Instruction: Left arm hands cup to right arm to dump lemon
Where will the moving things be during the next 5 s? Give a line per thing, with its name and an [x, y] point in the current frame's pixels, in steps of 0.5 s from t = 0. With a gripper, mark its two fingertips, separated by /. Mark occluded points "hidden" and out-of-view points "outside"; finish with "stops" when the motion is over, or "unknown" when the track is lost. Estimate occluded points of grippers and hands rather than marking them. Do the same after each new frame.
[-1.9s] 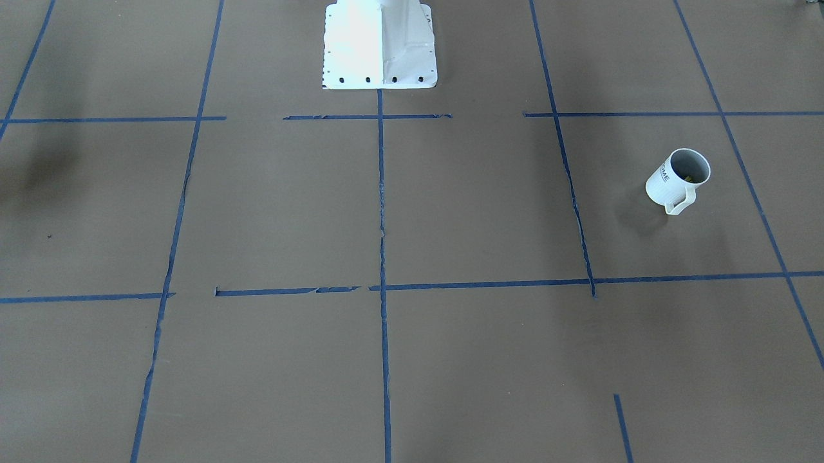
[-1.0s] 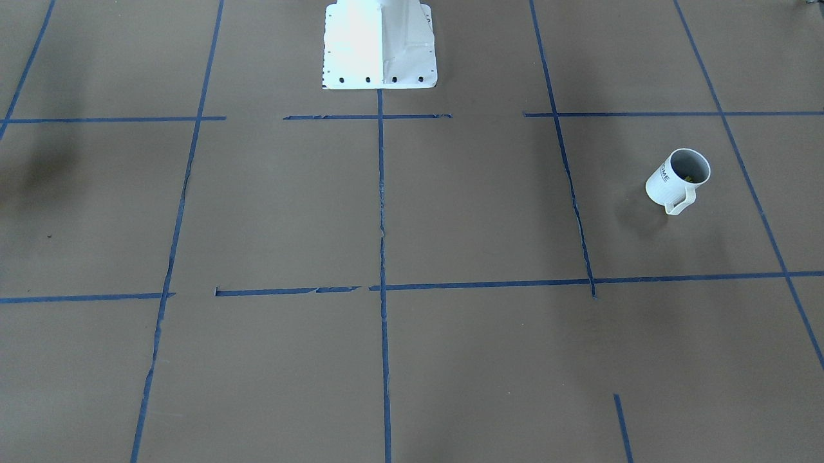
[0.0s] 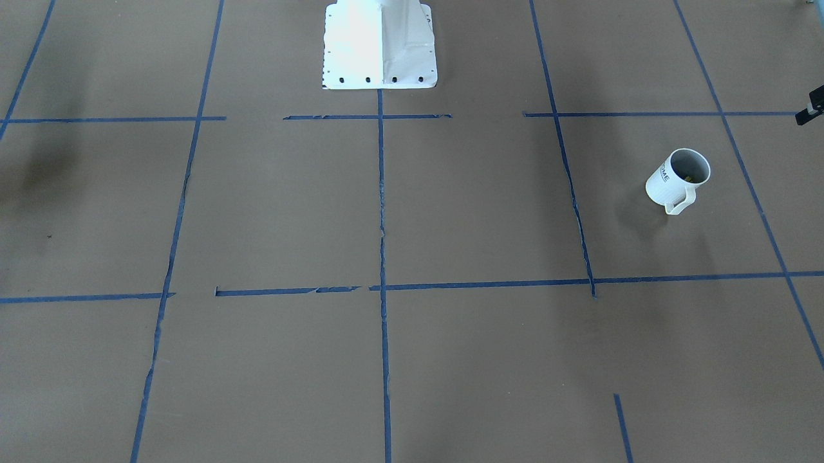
white mug: [677, 180] [677, 180] [675, 182] [668, 189] [661, 195] [626, 196] [524, 186] [444, 176] [401, 165] [358, 154] [345, 148]
yellow-green lemon: [686, 180] [686, 180] [684, 182] [677, 189] [670, 195] [635, 197] [533, 188] [452, 178] [407, 165] [361, 152] [348, 143]
robot's left gripper: outside/[799, 122] [791, 159]/[750, 151] [744, 173]/[703, 169] [720, 180]/[685, 177] [696, 185]/[693, 185] [657, 202]/[656, 202] [544, 191]/[542, 191] [459, 169]/[457, 170] [411, 160]/[408, 161] [382, 146]/[380, 146] [364, 136]/[361, 136]
robot's right gripper: outside outside outside outside [19, 132]/outside [129, 161]/[77, 190] [242, 172]/[188, 199] [316, 151]/[265, 175] [347, 126]/[299, 150] stops

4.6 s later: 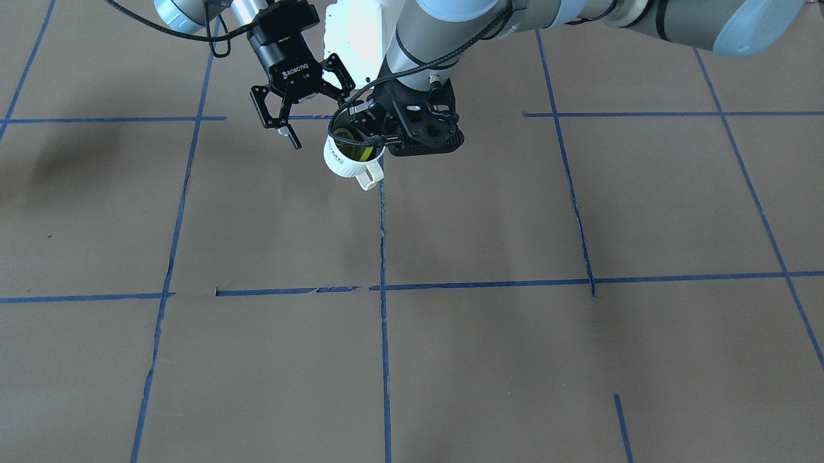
white mug: [353, 153] [343, 147] [334, 141] [329, 138] [300, 139] [229, 144] [158, 149] hidden hidden hidden hidden
yellow-green lemon: [355, 150] [347, 142] [338, 134] [333, 130] [303, 133] [232, 139] [160, 146] hidden hidden hidden hidden
robot's left gripper: [380, 144]/[377, 145] [363, 136]/[360, 136] [357, 128]/[355, 128] [353, 125]/[351, 125] [364, 121]/[333, 121] [383, 112]/[326, 108] [400, 124]/[346, 123] [405, 130]/[351, 129] stops
robot's right gripper: [350, 123]/[302, 146] [350, 124]/[303, 147] [350, 125]/[303, 147] [349, 126]/[304, 146] [346, 128]/[305, 146] [293, 136]/[246, 150] [197, 154]/[142, 164] [104, 157]/[49, 169] [5, 148]/outside outside outside

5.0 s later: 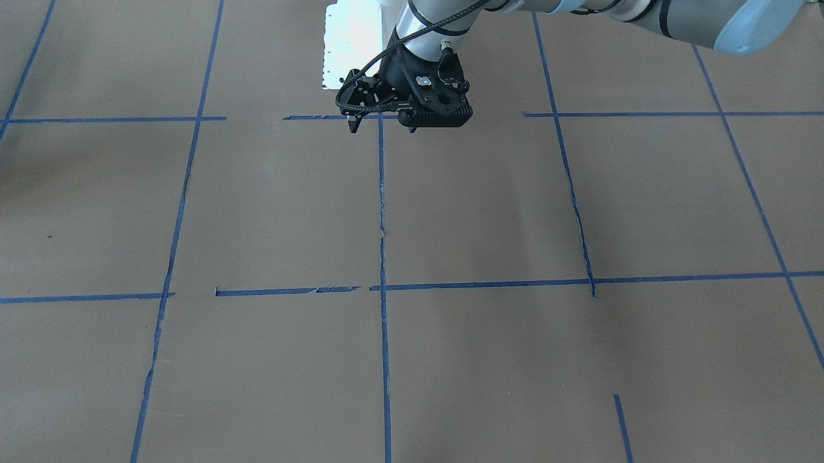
robot's left gripper: [407, 130]/[354, 130] [407, 131]/[354, 131] [407, 128]/[353, 128] [407, 128]/[353, 127] [407, 129]/[354, 128] [409, 129]/[355, 129] [412, 130]/[359, 130] [419, 130]/[366, 130] [429, 138]/[376, 139] [433, 146]/[379, 148] [433, 156]/[378, 158]
robot's right gripper: outside outside outside outside outside outside outside outside outside [14, 212]/[46, 221] [237, 162]/[210, 189]

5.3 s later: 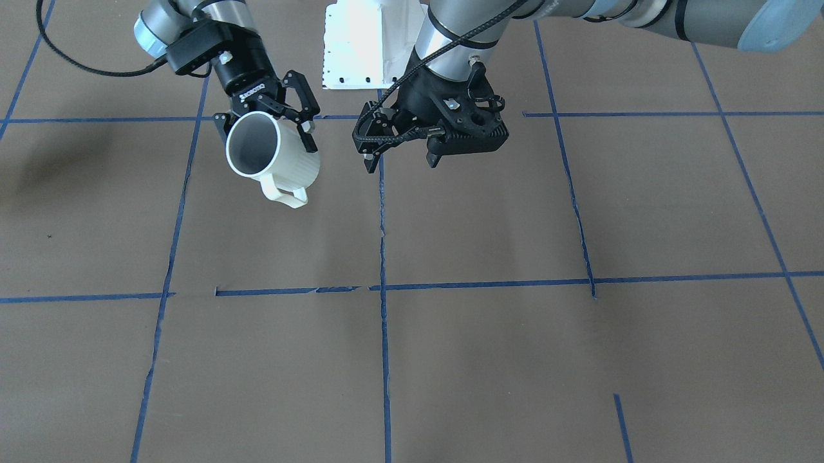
white mug: [273, 156] [306, 158] [336, 161] [338, 161] [338, 161] [337, 161] [339, 158] [341, 155] [385, 152] [478, 159] [587, 177]
robot's left gripper: [428, 165]/[371, 170] [421, 164]/[362, 171] [402, 146]/[347, 154] [392, 143]/[344, 150] [384, 145]/[350, 150] [378, 142]/[349, 146] [364, 143]/[362, 144] [365, 139]/[363, 140] [405, 131]/[403, 131] [510, 145]/[507, 145] [625, 167]/[623, 167]
robot's right gripper: [307, 152]/[263, 175] [348, 154]/[301, 170] [361, 162]/[314, 174] [361, 162]/[315, 174] [361, 162]/[314, 174] [360, 163]/[313, 174] [360, 161]/[312, 173] [362, 157]/[311, 170] [356, 158]/[307, 170] [334, 174]/[284, 187] [263, 220]/[208, 238]

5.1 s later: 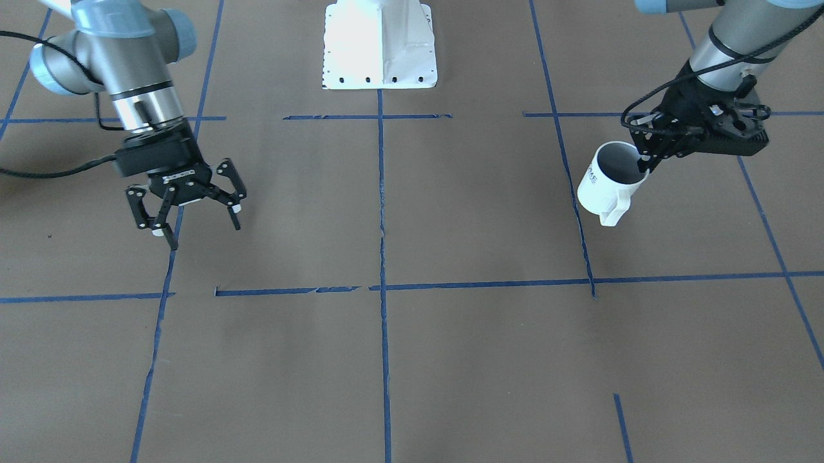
white mug: [612, 181] [636, 180] [661, 179] [675, 181] [678, 187] stops
robot's left gripper: [646, 171]/[644, 171] [698, 186]/[696, 186] [702, 173]/[700, 173] [709, 170]/[707, 170] [712, 178]/[711, 178] [717, 182]/[700, 181] [762, 169]/[718, 162] outside/[783, 139] outside/[812, 131] outside/[823, 127] outside
robot's right gripper: [236, 228]/[179, 247] [90, 230]/[28, 248] [25, 196]/outside [19, 172]/outside [20, 170]/outside [21, 167]/outside [6, 152]/outside outside outside outside outside

